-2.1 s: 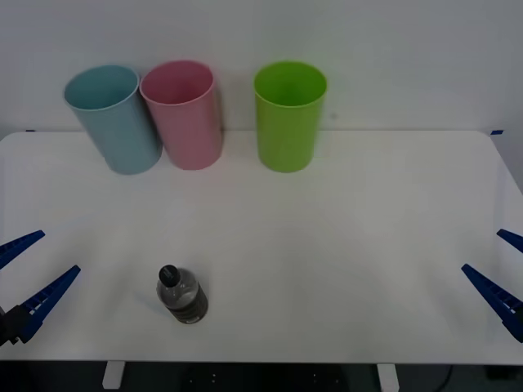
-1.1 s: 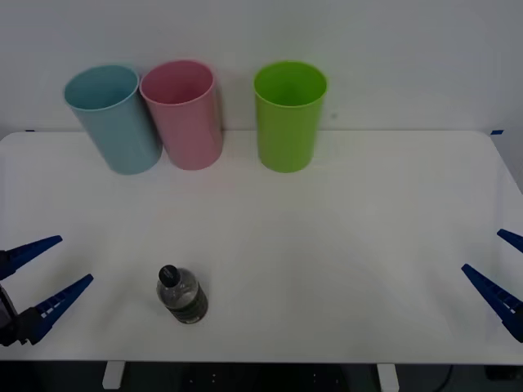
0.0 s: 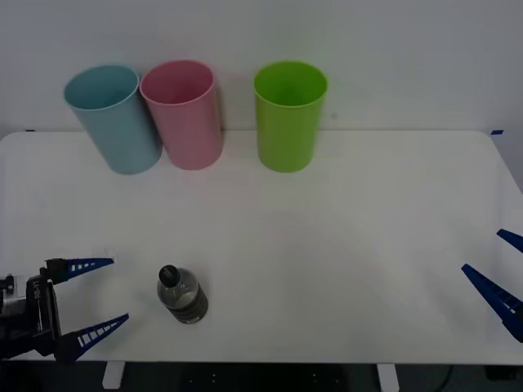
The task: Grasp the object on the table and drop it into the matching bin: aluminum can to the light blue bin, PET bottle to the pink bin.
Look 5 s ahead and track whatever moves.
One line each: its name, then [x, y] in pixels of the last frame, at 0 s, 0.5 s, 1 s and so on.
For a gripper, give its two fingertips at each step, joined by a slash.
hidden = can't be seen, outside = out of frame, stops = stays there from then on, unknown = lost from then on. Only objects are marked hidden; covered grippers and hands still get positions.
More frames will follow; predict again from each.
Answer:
PET bottle with black cap: [182, 295] [182, 295] [182, 295] [182, 295] [182, 295] [182, 295] [182, 294] [177, 287] [165, 272] [153, 257] [136, 225]
robot's left gripper: [126, 312]/[112, 262] [134, 327]/[125, 273] [156, 327]/[144, 276] [173, 323]/[159, 273] [188, 320]/[174, 271] [202, 316]/[187, 267] [203, 313]/[190, 271] [199, 294]/[196, 284] [188, 278]/[185, 269] [171, 256]/[166, 247] [146, 226]/[140, 220]

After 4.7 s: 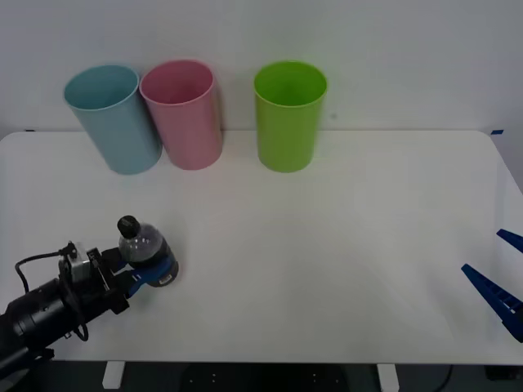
PET bottle with black cap: [149, 252] [129, 211] [110, 170] [92, 122] [89, 72] [110, 44] [135, 33] [146, 35] [158, 37] [173, 70] hidden
robot's left gripper: [164, 247]/[159, 239] [134, 216]/[127, 210] [122, 170]/[114, 166] [114, 117]/[106, 113] [106, 65]/[97, 62] [125, 35]/[116, 33] [148, 26]/[139, 23] [165, 19]/[156, 17] [173, 21]/[164, 19] [186, 22]/[150, 14] [185, 30]/[144, 24]

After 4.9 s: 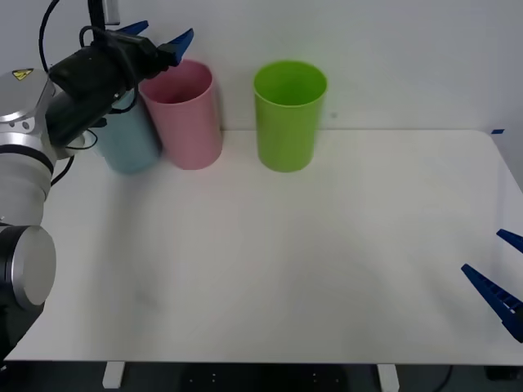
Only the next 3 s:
robot's left gripper: [187, 30]/[146, 23] [164, 44]/[125, 38] [130, 76]/[93, 67] [93, 117]/[54, 102] [67, 168]/[28, 145] [35, 221]/outside [4, 259]/outside

